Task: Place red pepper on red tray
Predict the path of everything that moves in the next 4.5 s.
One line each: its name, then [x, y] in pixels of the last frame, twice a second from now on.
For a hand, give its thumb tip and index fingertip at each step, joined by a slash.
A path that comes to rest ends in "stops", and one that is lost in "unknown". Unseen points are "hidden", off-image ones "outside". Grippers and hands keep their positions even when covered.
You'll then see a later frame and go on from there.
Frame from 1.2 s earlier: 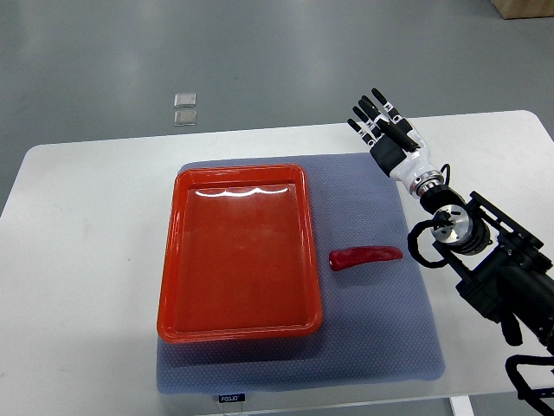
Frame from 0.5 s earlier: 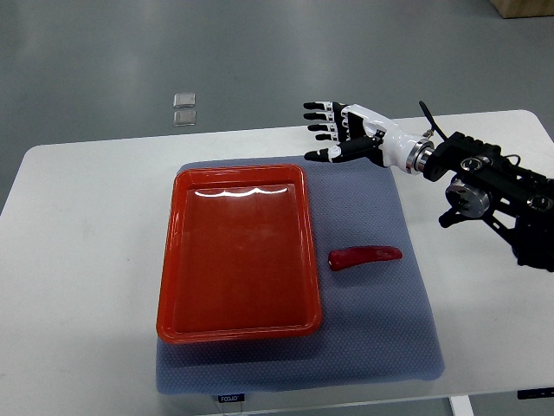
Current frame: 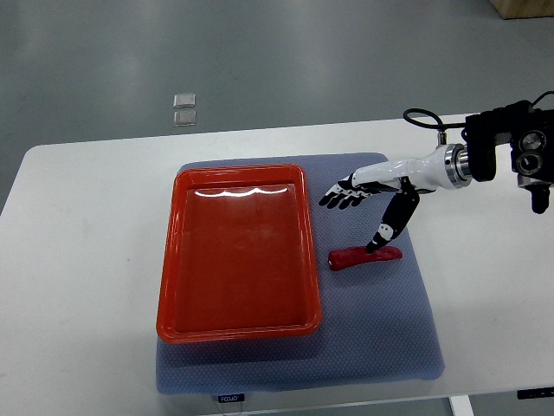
red pepper: [364, 257] [364, 257] [364, 257] [368, 242] [375, 217] [299, 215] [236, 221] [230, 244] [232, 253] [232, 253]
black and white robot hand: [368, 250]/[320, 204] [366, 267]/[325, 219] [367, 274]/[332, 233] [372, 256]/[343, 228] [378, 227]/[356, 211] [303, 226]/[281, 210] [241, 231]/[218, 215] [234, 250]/[208, 226] [238, 224]/[210, 182] [261, 104]/[267, 62]

